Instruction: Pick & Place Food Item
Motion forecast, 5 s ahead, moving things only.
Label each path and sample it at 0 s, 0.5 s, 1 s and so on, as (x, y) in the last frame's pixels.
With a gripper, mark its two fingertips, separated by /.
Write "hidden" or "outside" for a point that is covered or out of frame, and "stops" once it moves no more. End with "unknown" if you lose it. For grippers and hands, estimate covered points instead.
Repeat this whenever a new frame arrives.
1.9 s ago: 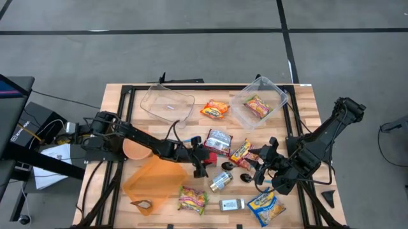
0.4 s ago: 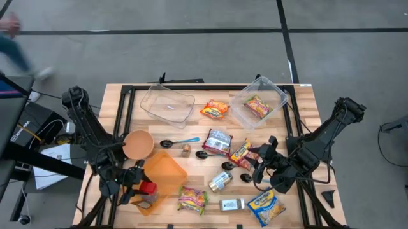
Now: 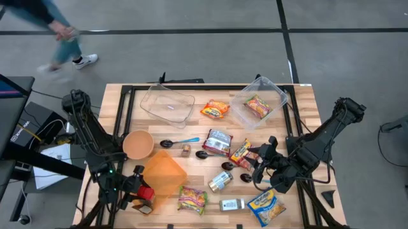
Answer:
robot's left gripper: (150, 189)/(145, 199) (150, 190)/(145, 202) (154, 184)/(148, 199) (154, 186)/(153, 190) (151, 193)/(151, 193) (159, 179)/(159, 179) (163, 167)/(163, 169) (161, 164)/(161, 174) (164, 181)/(162, 190) (190, 197)/(185, 208) (198, 198)/(192, 208)

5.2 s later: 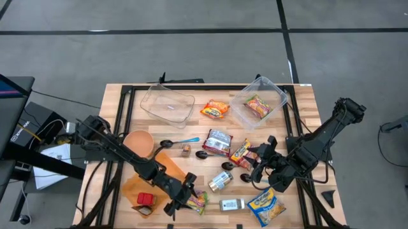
green and pink snack packet: (193, 200) (194, 198) (194, 202) (195, 206) (201, 200) (210, 182) (218, 165) (218, 162) (219, 156) (218, 155) (216, 151)
robot's left gripper: (197, 199)/(191, 209) (197, 196)/(192, 204) (193, 202)/(193, 202) (193, 209)/(193, 209) (202, 200)/(202, 200) (209, 183)/(209, 183) (216, 160)/(216, 160) (218, 158)/(218, 158) (218, 154)/(218, 154) (218, 154)/(218, 154) (218, 146)/(218, 146)
robot's right gripper: (243, 156)/(247, 149) (243, 156)/(247, 149) (243, 156)/(247, 149) (243, 156)/(247, 149) (236, 166)/(238, 158) (227, 185)/(226, 176) (219, 182)/(218, 173) (222, 175)/(223, 167) (220, 171)/(222, 163) (218, 167)/(220, 162) (219, 174)/(222, 168)

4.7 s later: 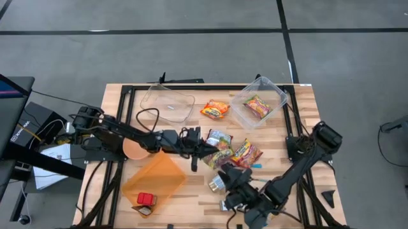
green and pink snack packet: (218, 155) (214, 152) (211, 162) (213, 165) (214, 165) (216, 157) (218, 148) (227, 131) (242, 108) (246, 111) (250, 115)
robot's left gripper: (219, 149)/(219, 149) (214, 148)/(214, 148) (211, 157)/(211, 157) (213, 162)/(213, 162) (213, 162)/(213, 162) (213, 151)/(212, 155) (195, 156)/(193, 167) (188, 169)/(185, 178) stops
robot's right gripper: (218, 171)/(221, 166) (218, 171)/(221, 165) (216, 167)/(219, 161) (215, 164)/(217, 160) (218, 164)/(218, 164) (221, 166)/(221, 166) (223, 156)/(223, 156) (230, 118)/(230, 118) (253, 97)/(253, 97) (257, 101)/(257, 101) (257, 104)/(257, 104)

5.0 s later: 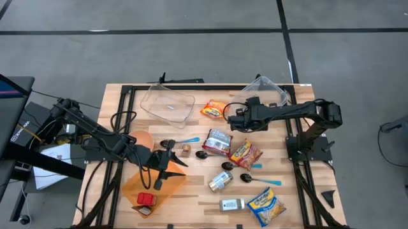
red and yellow snack packet: (246, 155) (246, 155) (246, 155) (246, 155) (246, 155) (246, 155) (246, 155) (244, 156) (244, 158) (245, 154) (247, 129)
robot's right gripper: (257, 104)/(257, 104) (249, 105)/(256, 104) (241, 113)/(250, 109) (239, 155)/(243, 147) (240, 160)/(243, 152) (242, 157)/(245, 150) (243, 153)/(249, 148) (246, 157)/(252, 151) (247, 157)/(247, 156) (248, 154)/(248, 154) (246, 131)/(246, 131)

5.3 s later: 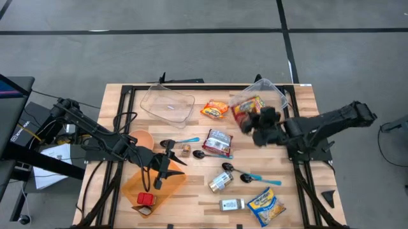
red and yellow snack packet: (249, 112) (256, 101) (264, 99) (261, 104) stops
robot's left gripper: (187, 166)/(185, 173) (187, 167)/(185, 174) (187, 167)/(185, 174) (187, 167)/(185, 174) (187, 167)/(185, 174) (187, 167)/(185, 174) (187, 167)/(185, 174) (187, 167)/(185, 174) (201, 158)/(200, 165) (214, 145)/(214, 151) (218, 149)/(217, 154)
robot's right gripper: (249, 112)/(249, 112) (260, 99)/(260, 99) (269, 95)/(269, 95) (266, 99)/(266, 99) (267, 99)/(269, 98) (258, 102)/(265, 99) (244, 139)/(248, 133) (240, 146)/(244, 140) stops

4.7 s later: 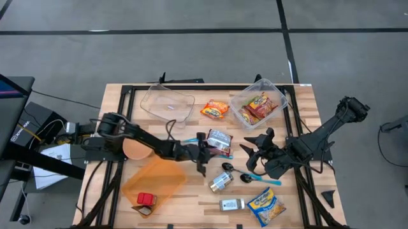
silver and maroon snack packet: (218, 142) (218, 142) (218, 142) (218, 142) (219, 147) (219, 154) (213, 153) (207, 153) stops
robot's left gripper: (216, 148)/(216, 154) (218, 149)/(218, 154) (218, 147)/(217, 152) (217, 148)/(217, 150) (219, 151)/(219, 151) (217, 150)/(217, 150) (205, 148)/(205, 148) stops
robot's right gripper: (240, 144)/(244, 138) (240, 144)/(244, 138) (240, 144)/(244, 138) (240, 144)/(244, 138) (240, 144)/(244, 138) (236, 148)/(240, 141) (224, 157)/(227, 148) (216, 159)/(219, 148) (214, 162)/(215, 150) (213, 160)/(214, 152) (214, 156)/(214, 156)

